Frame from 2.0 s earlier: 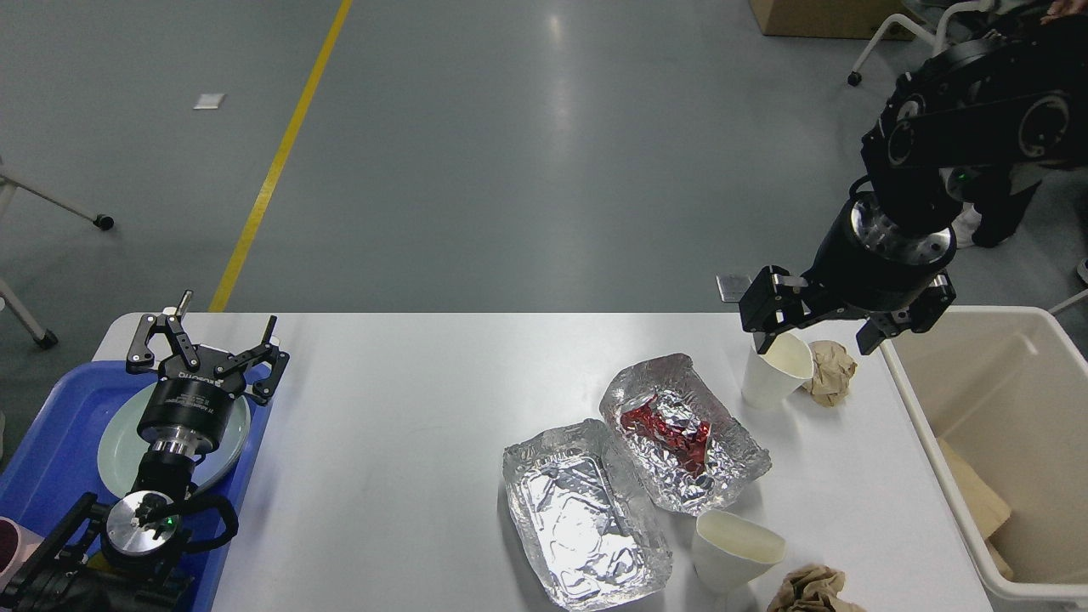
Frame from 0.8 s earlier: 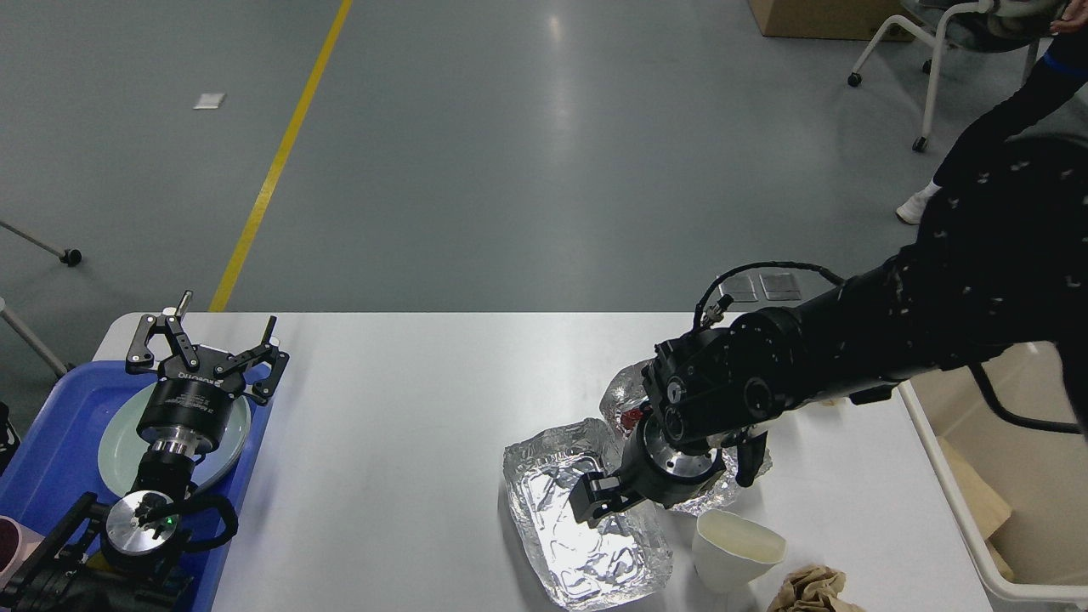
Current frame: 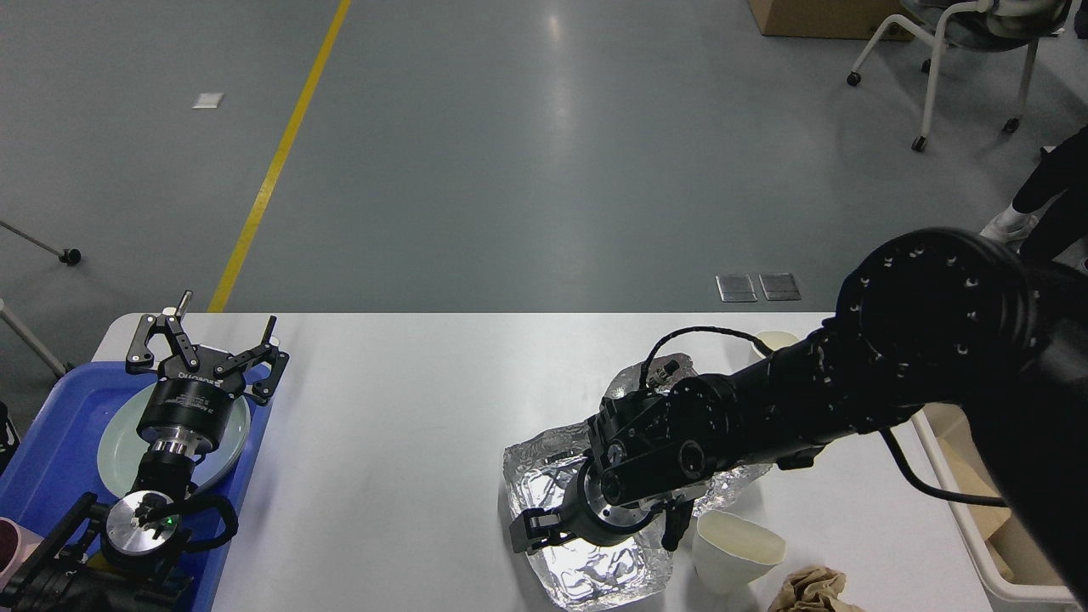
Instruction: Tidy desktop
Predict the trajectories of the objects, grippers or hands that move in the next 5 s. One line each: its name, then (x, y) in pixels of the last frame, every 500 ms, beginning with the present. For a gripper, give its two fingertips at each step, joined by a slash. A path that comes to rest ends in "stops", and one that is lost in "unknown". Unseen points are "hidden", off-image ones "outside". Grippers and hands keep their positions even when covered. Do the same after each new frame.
empty foil tray: (585, 515) (585, 515) (585, 515) (590, 515) (598, 507) (647, 401) (804, 316) (1034, 313) (1072, 411) (1072, 437) (1064, 449)
robot's right gripper: (532, 545)/(599, 532) (504, 587)/(572, 582) (516, 589)/(565, 582) (544, 591)/(544, 591) (536, 572)/(536, 572) (569, 475)/(569, 475) (718, 383)/(718, 383) (937, 335)/(937, 335) (1054, 394)/(1054, 394) (1005, 452)/(1005, 452) (977, 479)/(996, 488)

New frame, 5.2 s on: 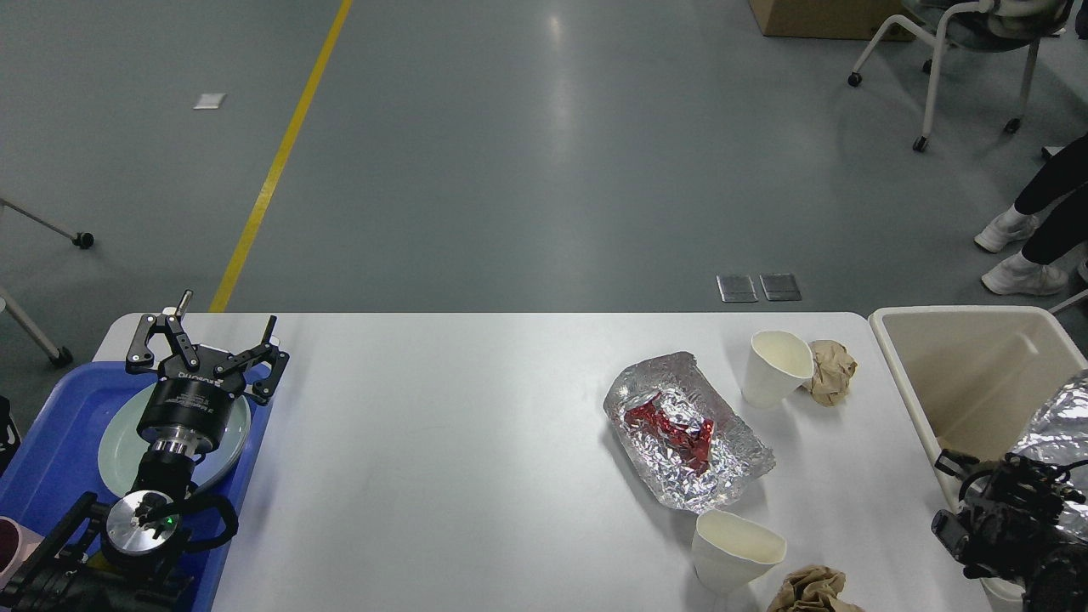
empty foil tray: (1061, 454) (1011, 513) (993, 524) stops
robot's right gripper: (960, 457)/(1032, 494) (971, 435)/(1044, 472) (911, 366)/(984, 399) (807, 326)/(896, 340) (742, 377)/(842, 362) (734, 384)/(827, 376) (716, 428)/(804, 419) (711, 429)/(787, 433) (721, 455)/(777, 479) (729, 472)/(760, 492) (731, 470)/(761, 490)

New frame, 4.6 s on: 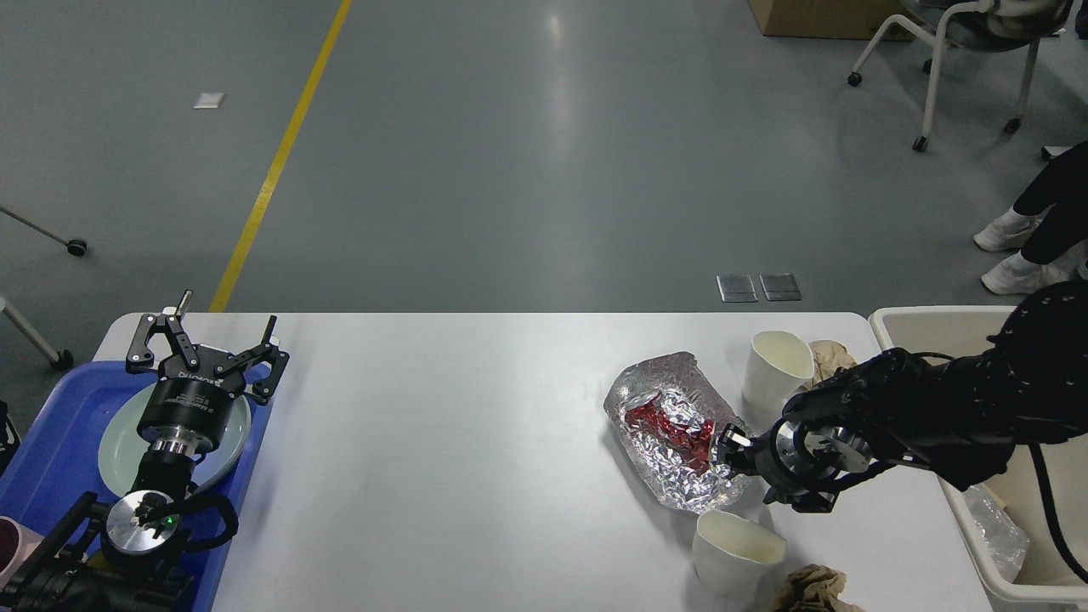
crumpled foil tray: (685, 433) (685, 433) (677, 447) (679, 455) (690, 460) (684, 451) (678, 413) (696, 359) (770, 323) (921, 337) (1017, 384)
crushed red can: (670, 435) (671, 435) (662, 448) (659, 474) (673, 491) (669, 480) (664, 441) (681, 389) (749, 349) (893, 354) (988, 394)
robot's right gripper: (730, 472)/(760, 492) (729, 471)/(758, 490) (725, 497)/(725, 497) (745, 491)/(745, 491) (765, 500)/(765, 500) (755, 483)/(755, 483) (735, 442)/(735, 442) (765, 383)/(765, 383) (847, 344)/(847, 344) (1019, 371)/(1019, 371) (1086, 442)/(1086, 442)

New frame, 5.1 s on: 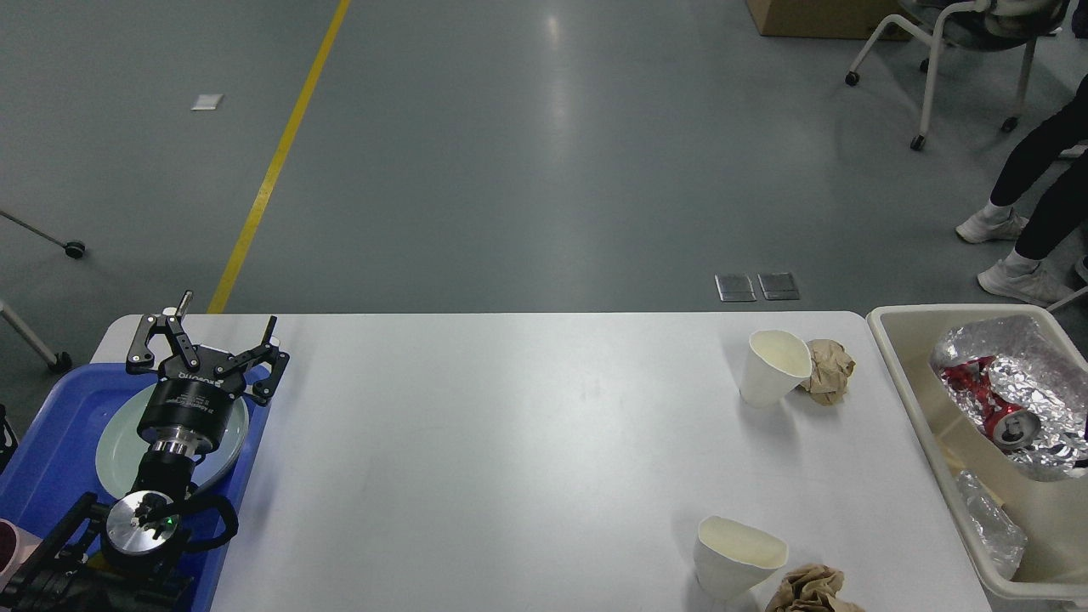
crumpled foil tray: (1020, 396) (1015, 468) (1012, 485) (1012, 522) (1009, 532) stops
crushed red can: (991, 405) (989, 480) (987, 506) hidden hidden hidden hidden hidden hidden hidden hidden
robot's right gripper: (1084, 455)/(1084, 455) (1078, 537)/(1078, 537) (1024, 516)/(1055, 563) (1038, 486)/(1081, 554) (993, 369)/(1051, 421) (860, 275)/(939, 296) (744, 309)/(840, 302) (711, 357)/(808, 347) (698, 439)/(786, 429) (658, 547)/(732, 519) (672, 577)/(738, 541)

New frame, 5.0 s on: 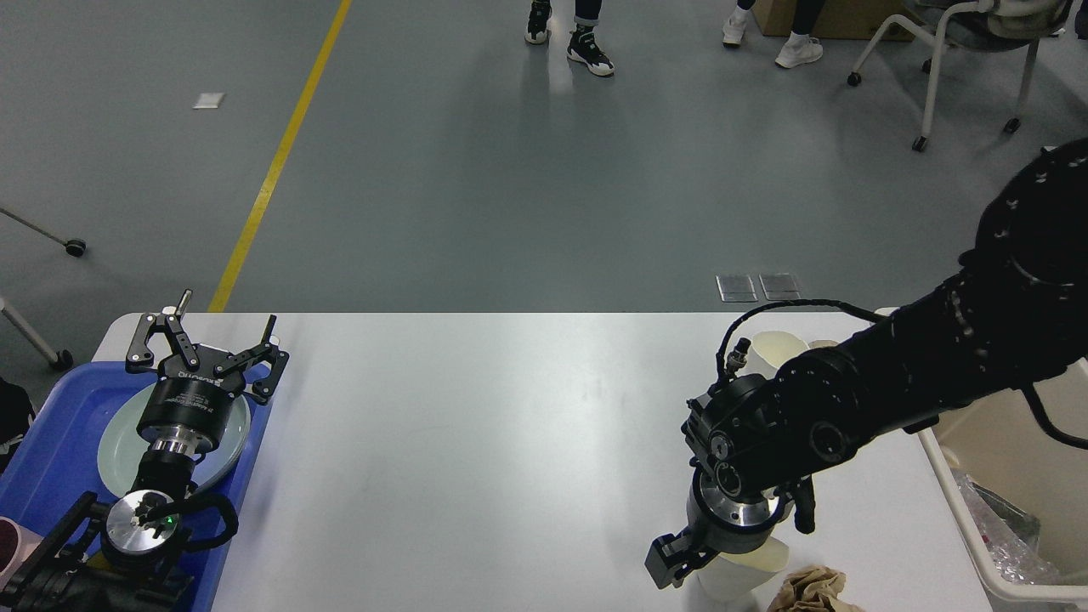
white paper cup: (740, 559) (736, 565) (732, 571) (737, 527) (760, 445) (803, 388) (953, 371) (1048, 408) hidden hidden (969, 485)
robot's right gripper: (672, 578)/(737, 542) (676, 588)/(724, 561) (717, 577)/(717, 577) (704, 530)/(704, 530) (716, 449)/(716, 449) (781, 366)/(781, 366) (934, 349)/(934, 349) (1050, 394)/(1050, 394) (1042, 481)/(1042, 481) (1003, 477)/(1080, 521) (988, 443)/(1061, 486)

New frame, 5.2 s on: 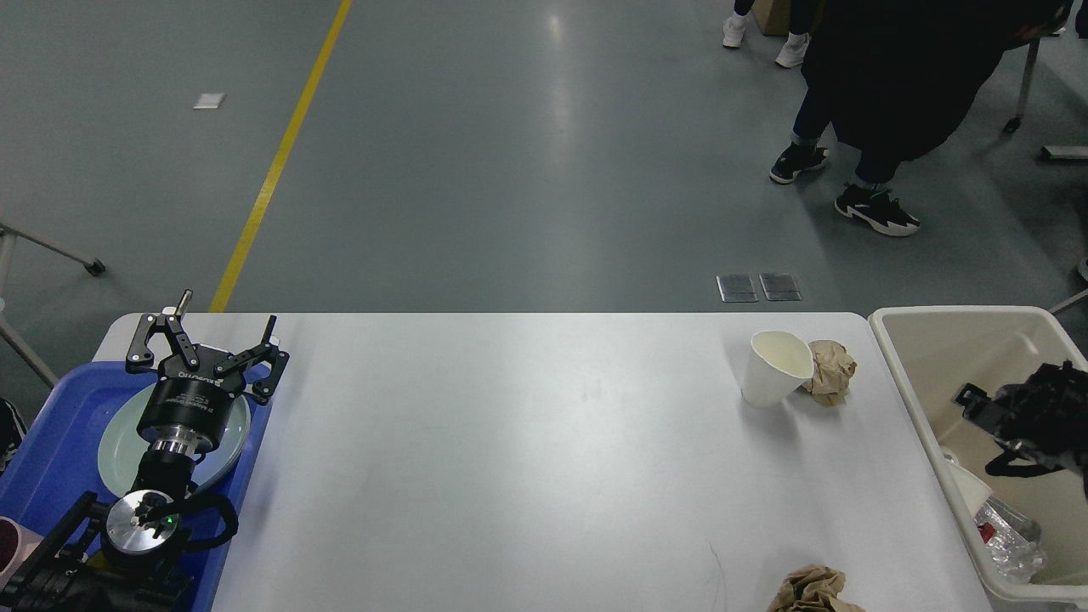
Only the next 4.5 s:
robot's right gripper: (985, 408)/(1058, 451) (880, 335)/(965, 354) (787, 321)/(888, 312) (774, 331)/(879, 321) (763, 272)/(865, 269) (736, 272)/(801, 317) (758, 337)/(807, 386) (781, 346)/(824, 393) (788, 371)/(810, 397) (789, 382)/(789, 382)

